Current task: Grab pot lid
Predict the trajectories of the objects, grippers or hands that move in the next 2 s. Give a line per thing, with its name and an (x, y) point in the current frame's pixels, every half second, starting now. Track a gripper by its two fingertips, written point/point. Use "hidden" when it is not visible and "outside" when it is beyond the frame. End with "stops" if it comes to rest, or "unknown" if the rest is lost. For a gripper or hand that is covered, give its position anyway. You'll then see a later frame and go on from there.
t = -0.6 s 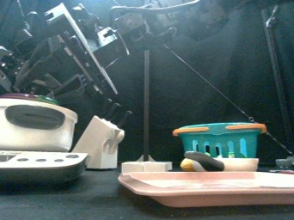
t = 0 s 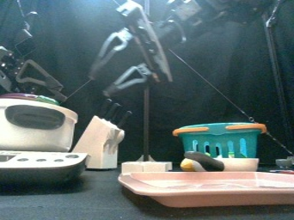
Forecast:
right gripper: (91, 78)/(106, 94) (205, 121)/(219, 126) (264, 151)/(279, 149) (270, 158)/(282, 156) (276, 165)/(285, 164)

